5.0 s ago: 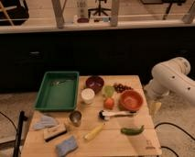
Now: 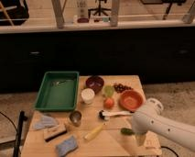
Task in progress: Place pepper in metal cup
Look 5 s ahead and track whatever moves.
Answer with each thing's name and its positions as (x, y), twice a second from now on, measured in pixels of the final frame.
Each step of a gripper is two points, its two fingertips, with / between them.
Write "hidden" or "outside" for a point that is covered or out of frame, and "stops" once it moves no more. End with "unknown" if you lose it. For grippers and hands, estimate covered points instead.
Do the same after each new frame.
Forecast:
robot's right gripper: (140, 144)/(129, 121) (141, 144)/(129, 122) (141, 144)/(129, 122) (142, 144)/(129, 123) (142, 144)/(130, 123) (142, 143)/(131, 125) (138, 137)/(135, 132) (137, 135)/(136, 134) (139, 133)/(138, 132) (139, 132)/(138, 130) (138, 130)/(137, 128)

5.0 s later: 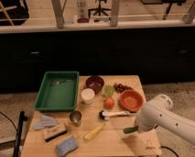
green pepper: (135, 129) (133, 128) (132, 127) (131, 126) (130, 125) (129, 124) (127, 123) (126, 122) (125, 121) (124, 120) (122, 119)
robot's right gripper: (138, 130)/(137, 128) (137, 128)/(136, 126) (136, 126)/(135, 125) (134, 126)/(132, 123) (132, 125)/(129, 121) (130, 125)/(127, 120) (128, 124)/(125, 120) (126, 123)/(123, 120) (126, 123)/(122, 119) (127, 124)/(121, 117) (128, 123)/(121, 116)

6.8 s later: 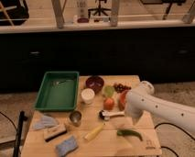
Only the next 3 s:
robot's right gripper: (137, 126)/(124, 115) (140, 129)/(124, 113) (139, 132)/(124, 114) (137, 140)/(124, 120) (135, 145)/(123, 125) (131, 139)/(126, 130) (130, 135)/(129, 134)

